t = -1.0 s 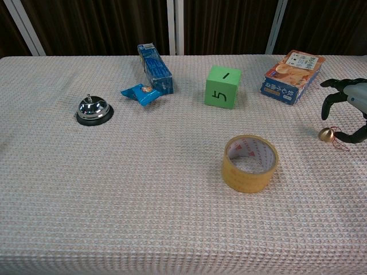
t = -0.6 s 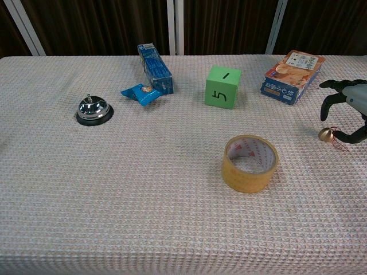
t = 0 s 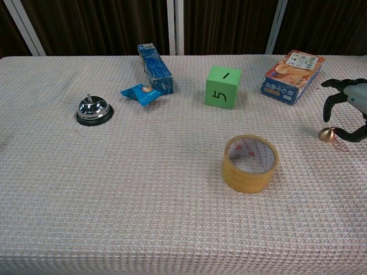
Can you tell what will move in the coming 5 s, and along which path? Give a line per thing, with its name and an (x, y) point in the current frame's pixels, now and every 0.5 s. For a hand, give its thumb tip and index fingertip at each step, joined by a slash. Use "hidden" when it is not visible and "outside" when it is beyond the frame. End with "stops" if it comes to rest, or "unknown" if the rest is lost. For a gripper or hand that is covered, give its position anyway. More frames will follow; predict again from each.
small brass bell with red string: (327, 135) (327, 135) (327, 135) (328, 135) (331, 131) (341, 107) (342, 107) (334, 119) (341, 113) (335, 125) (332, 134)
five-fingered robot hand: (335, 130)/(326, 120) (333, 129)/(327, 123) (332, 131)/(327, 126) (333, 129)/(330, 126) (336, 125)/(333, 122) (346, 101)/(342, 97) (347, 101)/(344, 97) (341, 114)/(338, 110) (348, 107)/(345, 104) (340, 120)/(337, 116) (338, 129)/(335, 125)

